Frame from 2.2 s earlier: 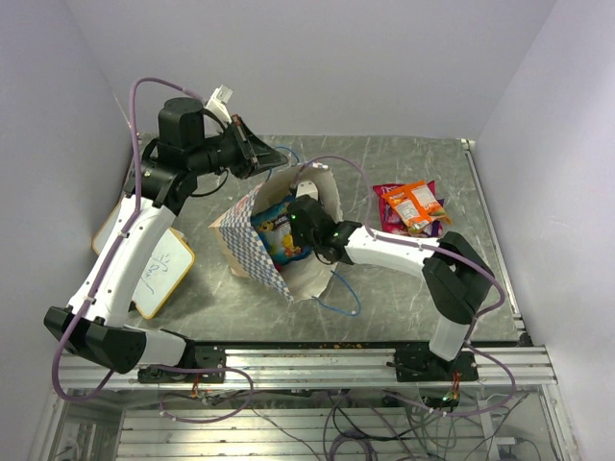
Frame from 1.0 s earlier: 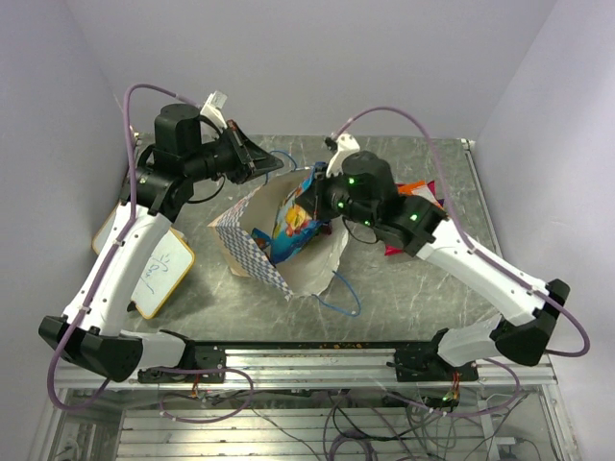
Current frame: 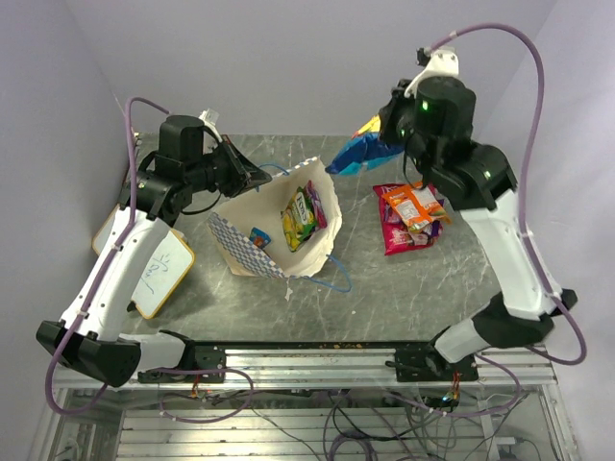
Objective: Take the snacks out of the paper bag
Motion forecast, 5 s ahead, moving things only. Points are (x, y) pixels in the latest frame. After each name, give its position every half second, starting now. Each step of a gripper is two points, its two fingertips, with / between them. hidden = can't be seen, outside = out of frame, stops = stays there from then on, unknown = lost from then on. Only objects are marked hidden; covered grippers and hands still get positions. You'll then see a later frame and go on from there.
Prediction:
checkered paper bag: (277, 224) (278, 225) (277, 224) (276, 223) (275, 222) (276, 227) (279, 233) (285, 241) (296, 253) stops
large blue snack bag: (366, 150) (388, 152) (398, 165) (405, 187) (411, 196) (415, 209) (412, 208) (405, 197) (390, 183) stops
green and yellow Fox's candy bag: (299, 219) (299, 219) (299, 219) (299, 219) (299, 219) (300, 220) (301, 223) (302, 230) (304, 248) (302, 260) (303, 261)
purple Fox's candy bag: (314, 206) (314, 206) (314, 206) (314, 206) (313, 206) (315, 208) (318, 211) (322, 222) (328, 247) (326, 257) (326, 257)
small red snack packet: (263, 256) (263, 256) (263, 256) (263, 256) (263, 256) (264, 257) (266, 259) (269, 262) (276, 268) (278, 277) (279, 278)
robot's left gripper: (271, 177)/(271, 177) (268, 180)/(268, 180) (275, 169)/(275, 169) (278, 169)/(278, 169) (286, 172)/(286, 172) (286, 168)/(286, 168) (292, 167)/(292, 167) (316, 190)/(316, 190) (317, 211)/(317, 211) (313, 212)/(313, 212) (319, 205)/(319, 205)
robot's right gripper: (383, 110)/(384, 110) (401, 115)/(402, 115) (412, 141)/(412, 142) (425, 162)/(425, 163) (434, 190)/(434, 191) (429, 227)/(430, 228) (422, 230)/(429, 235) (421, 224)/(437, 233) (406, 216)/(423, 222) (382, 229)/(394, 227) (321, 281)/(334, 277)

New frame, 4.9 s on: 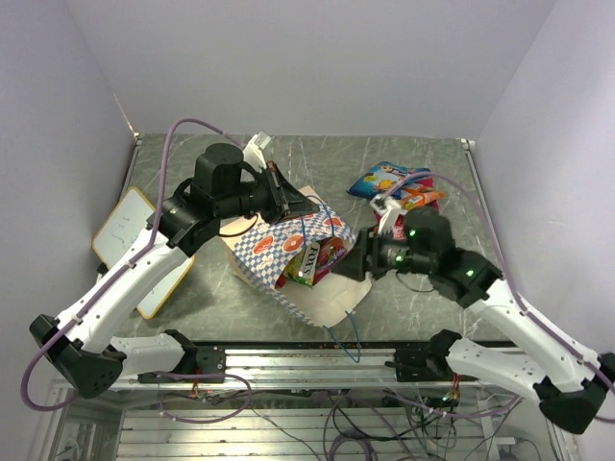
checkered paper bag: (294, 255) (293, 257) (293, 255) (290, 243) (279, 237) stops
green and yellow Fox's candy bag: (303, 261) (303, 262) (304, 259) (302, 252) (300, 244) (329, 234) (354, 186) (389, 146) (397, 160) (399, 188) (400, 189)
purple Fox's candy bag: (326, 257) (326, 257) (325, 254) (314, 240) (304, 229) (296, 241) stops
small red snack packet: (279, 278) (282, 279) (282, 276) (283, 268) hidden (275, 252) hidden hidden hidden hidden (276, 252)
robot's left gripper: (318, 207)/(318, 207) (322, 203)/(322, 203) (324, 202)/(324, 202) (316, 195)/(316, 195) (280, 176)/(280, 176) (270, 167)/(270, 167) (263, 158)/(263, 158) (259, 160)/(259, 160) (259, 165)/(259, 165) (261, 164)/(261, 164) (265, 163)/(265, 163)
robot's right gripper: (332, 268)/(344, 264) (311, 291)/(327, 289) (306, 281)/(320, 282) (301, 270)/(304, 270) (306, 268)/(307, 268) (329, 227)/(330, 227) (364, 168)/(365, 168) (396, 125)/(397, 125) (404, 146)/(405, 147) (412, 205)/(413, 206) (419, 204)/(422, 206)

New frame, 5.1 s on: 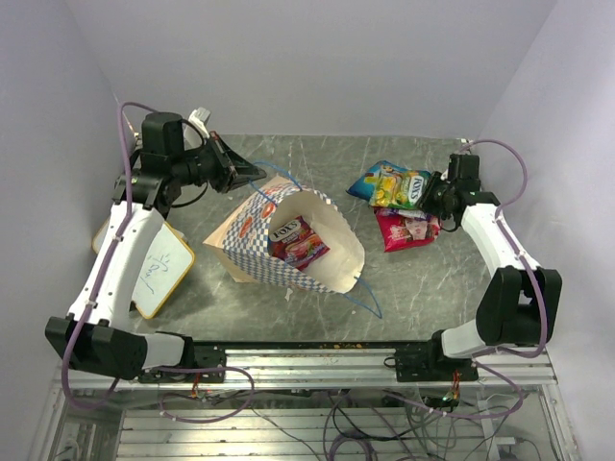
checkered paper bag: (283, 236) (284, 237) (284, 236) (284, 238) (284, 245) stops
purple Fox's candy bag: (300, 242) (300, 243) (300, 243) (298, 245) (295, 255) (289, 260) (289, 260) (291, 258) (295, 258) (303, 260) (308, 254)
small red snack packet: (276, 252) (276, 252) (276, 253) (276, 257) (274, 272) (267, 275) (267, 275) (269, 274) (272, 271) stops
small blue candy packet: hidden hidden (268, 248) (268, 248) hidden hidden hidden hidden hidden (258, 257) (258, 256)
robot's left gripper: (264, 172)/(264, 172) (262, 187)/(262, 187) (260, 197)/(260, 197) (264, 188)/(264, 188) (288, 196)/(288, 196) (286, 199)/(286, 199) (286, 198)/(286, 198) (286, 199)/(286, 199) (284, 195)/(284, 195) (286, 190)/(286, 190) (288, 187)/(288, 187)
robot's right gripper: (416, 205)/(425, 210) (403, 194)/(421, 201) (350, 230)/(366, 230) (320, 263)/(331, 259) (274, 298)/(281, 290) (305, 285)/(312, 267) (300, 280)/(300, 260) (293, 270)/(293, 266) (299, 265)/(299, 264) (314, 264)/(315, 263) (315, 267)/(316, 266)

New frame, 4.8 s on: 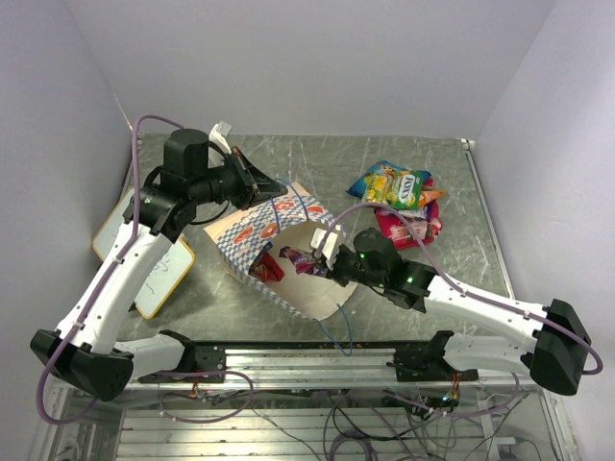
purple Fox's candy bag: (304, 261) (318, 239) (333, 235) hidden hidden (403, 185) stops
robot's left gripper: (286, 189)/(286, 189) (289, 184)/(289, 184) (275, 182)/(275, 182) (264, 182)/(264, 182) (277, 178)/(277, 178) (296, 219)/(296, 219) (290, 234)/(290, 234) (293, 221)/(293, 221) (299, 217)/(299, 217) (303, 216)/(303, 216) (299, 219)/(299, 219)
robot's right gripper: (314, 265)/(314, 263) (319, 237)/(320, 236) (344, 223)/(345, 222) (397, 176)/(399, 176) (411, 158)/(413, 158) (384, 189)/(393, 187) (370, 179)/(402, 175) (362, 200)/(393, 197) (348, 212)/(376, 211) (325, 268)/(348, 263) (312, 296)/(325, 288)

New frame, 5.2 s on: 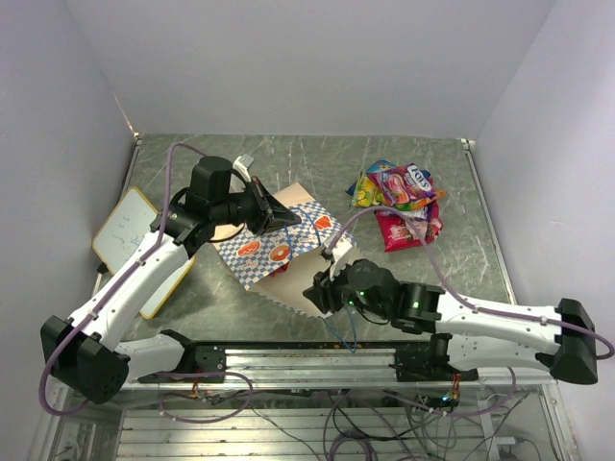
checkered paper bag: (289, 251) (287, 244) (282, 246) (279, 246) (272, 240) (264, 242) (263, 245) (264, 243) (258, 250) stops
small red snack packet: (276, 265) (272, 264) hidden (263, 263) (255, 263) (245, 267) hidden (256, 261) (244, 260) hidden (248, 268)
robot's left gripper: (300, 219)/(300, 219) (298, 219)/(298, 219) (293, 197)/(293, 197) (282, 215)/(282, 215) (283, 215)/(283, 215) (280, 214)/(280, 214) (269, 229)/(269, 229) (273, 210)/(273, 210) stops
robot's right gripper: (304, 291)/(313, 283) (279, 288)/(283, 281) (243, 272)/(246, 263) (266, 270)/(275, 251) (257, 278)/(265, 251) (253, 262)/(256, 257) (278, 268)/(279, 266) (261, 284)/(264, 269) (239, 279)/(241, 256) (234, 265)/(237, 249) (246, 262)/(246, 260)

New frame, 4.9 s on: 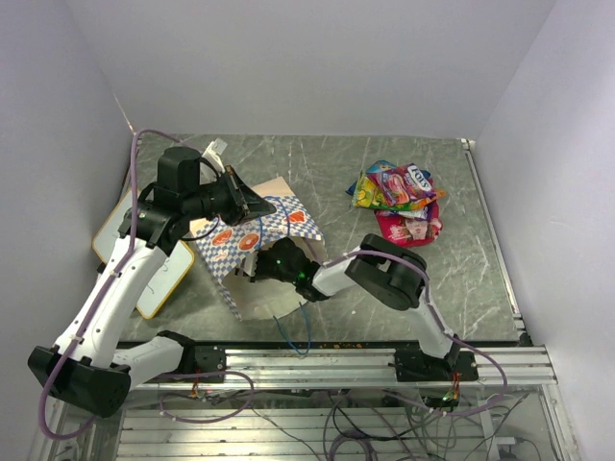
small red snack packet: (242, 268) (277, 268) (305, 251) hidden hidden (405, 181) (398, 183) stops
robot's left gripper: (274, 207)/(274, 207) (274, 199)/(274, 199) (276, 192)/(276, 192) (264, 185)/(264, 185) (262, 186)/(262, 186) (260, 190)/(260, 190) (261, 192)/(261, 192) (261, 195)/(261, 195) (265, 196)/(265, 196) stops
robot's right gripper: (239, 259)/(240, 257) (271, 271)/(272, 268) (296, 260)/(298, 257) (344, 225)/(346, 223) (382, 198)/(385, 198) (407, 173)/(410, 174) (404, 172)/(406, 172) (390, 169)/(416, 168) (364, 222)/(387, 222) (328, 266)/(345, 249) (284, 297)/(289, 270)

